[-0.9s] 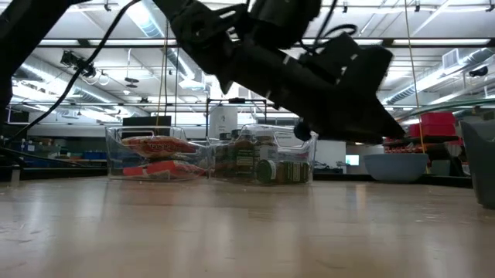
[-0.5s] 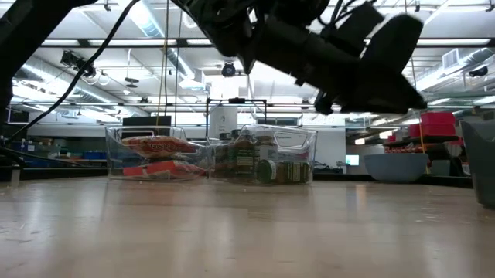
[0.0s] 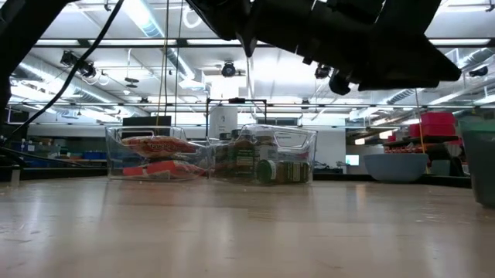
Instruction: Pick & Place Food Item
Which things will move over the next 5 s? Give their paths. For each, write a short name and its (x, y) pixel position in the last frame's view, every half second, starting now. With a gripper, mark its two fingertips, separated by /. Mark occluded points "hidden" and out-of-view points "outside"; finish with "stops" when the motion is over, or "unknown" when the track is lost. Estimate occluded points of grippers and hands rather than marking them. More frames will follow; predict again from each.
robot's left gripper: (438, 81)/(459, 74) (474, 33)/outside outside outside outside outside outside outside (142, 55)/(129, 43) (114, 47)/(89, 33) outside
robot's right gripper: outside outside outside outside/(403, 1) outside/(441, 12) outside/(445, 15) (438, 32)/(404, 49) (427, 38)/(397, 53) (427, 37)/(397, 52) (425, 33)/(396, 49) (425, 31)/(396, 47)

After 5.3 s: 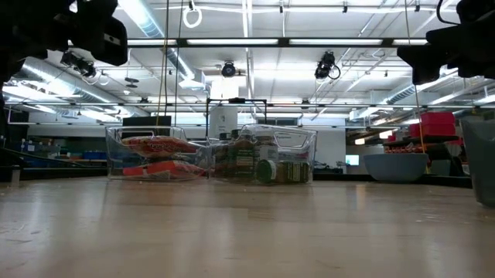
robot's left gripper: outside outside outside (81, 43)/(54, 29) (111, 81)/(93, 72) (133, 89)/(122, 83) (133, 83)/(121, 76) stops
robot's right gripper: (425, 38)/(396, 53) (425, 38)/(396, 54) (425, 42)/(397, 57) (425, 42)/(397, 56) (421, 44)/(394, 57) (384, 65)/(372, 73) (382, 76)/(369, 85) (385, 82)/(371, 91) stops

